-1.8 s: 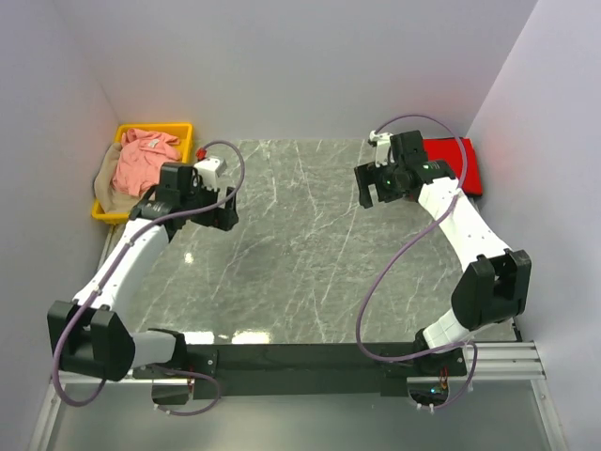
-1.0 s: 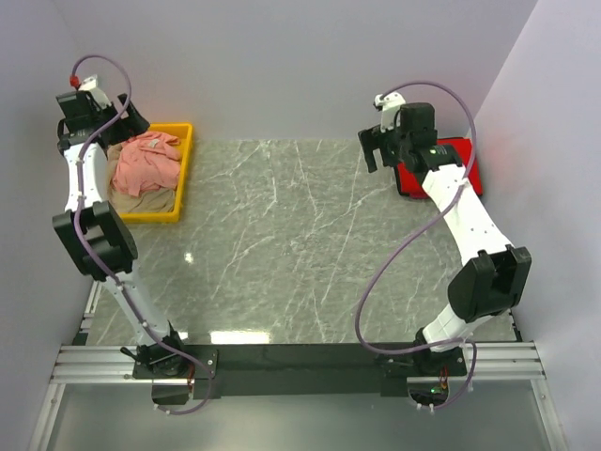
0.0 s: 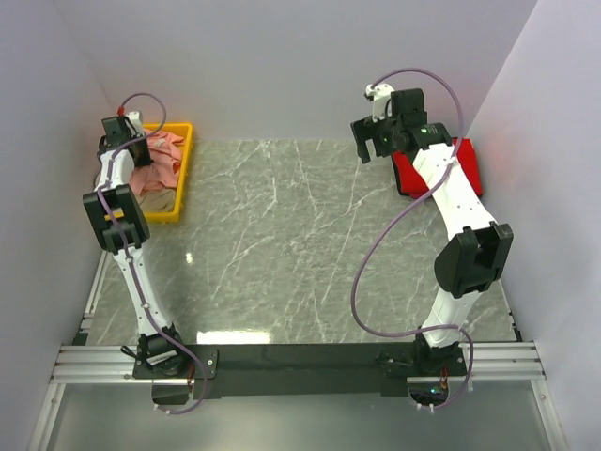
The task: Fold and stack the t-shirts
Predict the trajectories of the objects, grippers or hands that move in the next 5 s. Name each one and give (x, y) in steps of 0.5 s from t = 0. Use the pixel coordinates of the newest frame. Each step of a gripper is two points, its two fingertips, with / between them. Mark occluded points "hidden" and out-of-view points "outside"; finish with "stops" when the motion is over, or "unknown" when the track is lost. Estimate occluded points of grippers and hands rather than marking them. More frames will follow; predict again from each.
pink t-shirt: (150, 163) (204, 187) (257, 211) (311, 234) (311, 238) (311, 240) (304, 235) (288, 234) (284, 234) (289, 241) (293, 251)
robot's left gripper: (151, 161)/(151, 161) (133, 108)/(133, 108) (172, 69)/(172, 69) (238, 159)/(252, 160) (264, 199)/(276, 216) (322, 243)/(322, 264) (296, 216)/(296, 216) (215, 229)/(215, 229) (205, 223)/(205, 223) (197, 230)/(197, 230) (185, 247)/(199, 250)
robot's right gripper: (360, 153)/(387, 141) (363, 165)/(388, 155) (375, 166)/(401, 156) (398, 180)/(422, 175) (371, 225)/(390, 225) (386, 215)/(400, 219) (384, 219)/(397, 223) (346, 234)/(361, 232) (342, 248)/(342, 248) (389, 234)/(389, 234) (398, 272)/(408, 265)

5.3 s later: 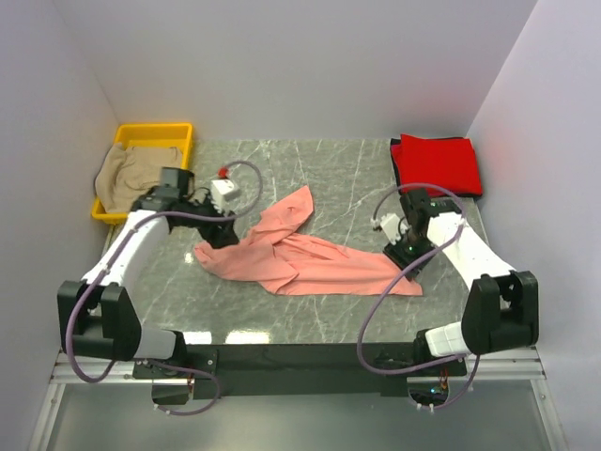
pink t-shirt: (294, 257) (294, 257) (294, 257) (294, 257) (289, 248) (305, 202) (317, 168) (321, 151) (324, 135) (305, 144) (300, 77)
robot's left gripper: (228, 225)/(239, 241) (239, 230)/(250, 243) (252, 237)/(261, 251) (263, 247)/(267, 253) (244, 221)/(244, 221) (203, 118)/(203, 118) (185, 102)/(185, 102) (202, 93)/(202, 93) (160, 62)/(160, 62) (174, 38)/(174, 38) outside
robot's right gripper: (410, 280)/(418, 270) (421, 292)/(426, 285) (419, 284)/(419, 284) (422, 285)/(422, 285) (426, 271)/(426, 271) (440, 164)/(440, 164) (469, 143)/(469, 143) (511, 91)/(511, 91) (508, 84)/(508, 84) (454, 68)/(454, 68) (450, 11)/(450, 11)

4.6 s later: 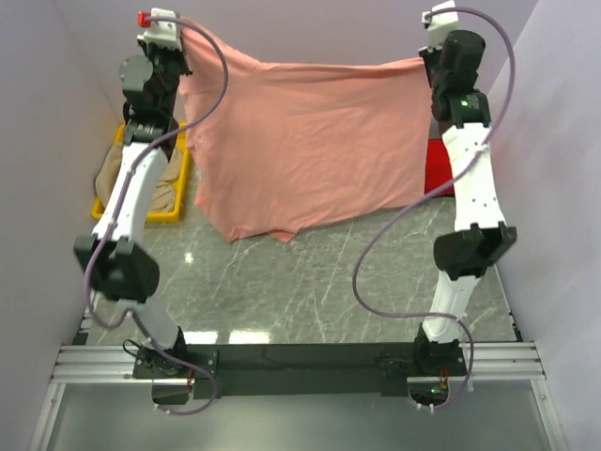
pink t-shirt: (300, 143) (300, 63) (295, 137) (291, 195) (290, 217) (290, 220) (290, 220) (290, 221) (288, 223) (287, 225) (293, 246)
robot's left gripper: (177, 29)/(177, 29) outside (202, 149)/(202, 149) (208, 220)/(208, 220) (204, 281)/(207, 302) (216, 253)/(222, 263) (233, 258)/(239, 269) (241, 276)/(241, 276) (265, 290)/(264, 301) (218, 229)/(223, 233) (206, 267)/(208, 270)
robot's right gripper: (443, 59)/(443, 59) outside (401, 139)/(401, 139) (407, 194)/(407, 194) (412, 279)/(416, 260) (393, 248)/(396, 244) (390, 263)/(393, 260) (397, 257)/(400, 255) (398, 249)/(401, 247) (395, 245)/(397, 244) (408, 265)/(408, 265)

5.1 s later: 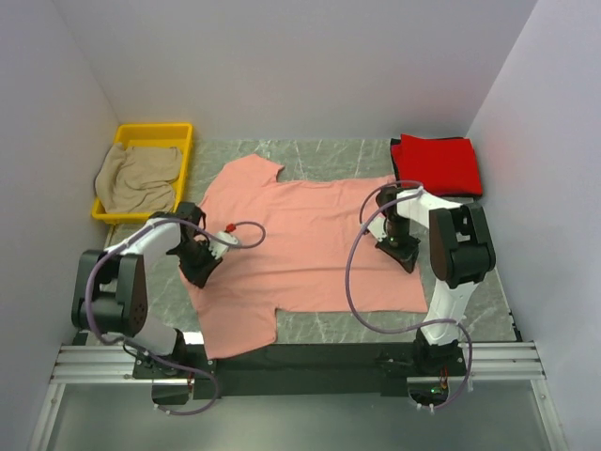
pink t-shirt: (295, 252) (291, 255) (288, 259) stops
robot's left gripper: (202, 283)/(203, 285) (218, 205)/(223, 209) (213, 209)/(218, 211) (198, 186)/(211, 190) (194, 174)/(209, 178) (192, 178)/(210, 183) (200, 179)/(215, 183) (202, 178)/(216, 181) (202, 186)/(212, 187) (210, 179)/(210, 179) (205, 166)/(205, 166)
robot's right gripper: (410, 271)/(410, 271) (389, 196)/(389, 196) (382, 211)/(382, 211) (373, 195)/(380, 190) (378, 178)/(386, 174) (378, 184)/(386, 181) (381, 183)/(381, 183) (381, 183)/(381, 183) (381, 182)/(381, 182) (384, 179)/(384, 179) (389, 170)/(389, 170)

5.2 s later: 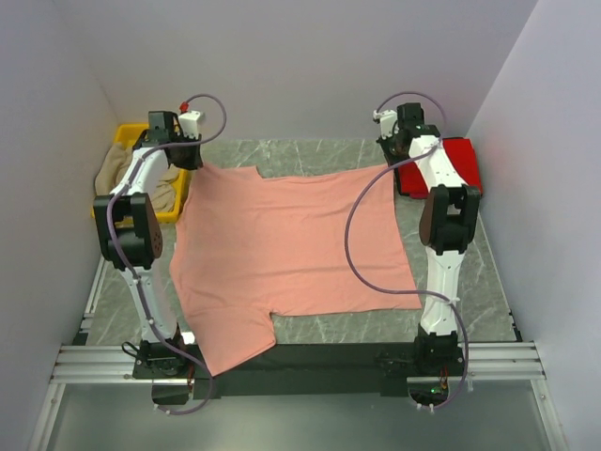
pink t-shirt: (284, 256) (284, 258) (284, 265) (285, 272) stops
robot's left gripper: (202, 165)/(202, 165) (195, 177)/(195, 177) (196, 208)/(196, 208) (196, 233)/(196, 233) (199, 239)/(199, 239) (193, 237)/(193, 237) (178, 196)/(191, 205) (198, 200)/(212, 209) (205, 205)/(218, 212) (201, 205)/(210, 208) (205, 206)/(210, 209)
robot's right gripper: (390, 166)/(390, 166) (394, 176)/(394, 176) (396, 190)/(396, 190) (397, 208)/(397, 208) (397, 216)/(397, 216) (397, 221)/(397, 221) (396, 185)/(400, 181) (374, 204)/(378, 199) (374, 210)/(379, 206) stops

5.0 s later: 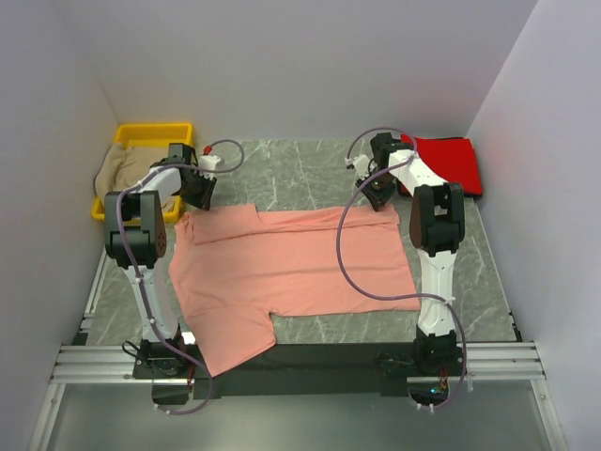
robot's left gripper: (205, 207)/(210, 209) (213, 210)/(213, 210) (217, 225)/(217, 225) (220, 275)/(222, 279) (218, 254)/(225, 266) (223, 262)/(230, 276) (233, 260)/(238, 273) stops
robot's right gripper: (376, 210)/(380, 207) (379, 210)/(382, 207) (381, 213)/(385, 210) (385, 213)/(389, 210) (389, 226)/(396, 219) (395, 217)/(395, 217) (394, 215)/(396, 213) (388, 223)/(390, 220) (391, 221)/(391, 221) (390, 218)/(393, 214) (389, 225)/(391, 221)

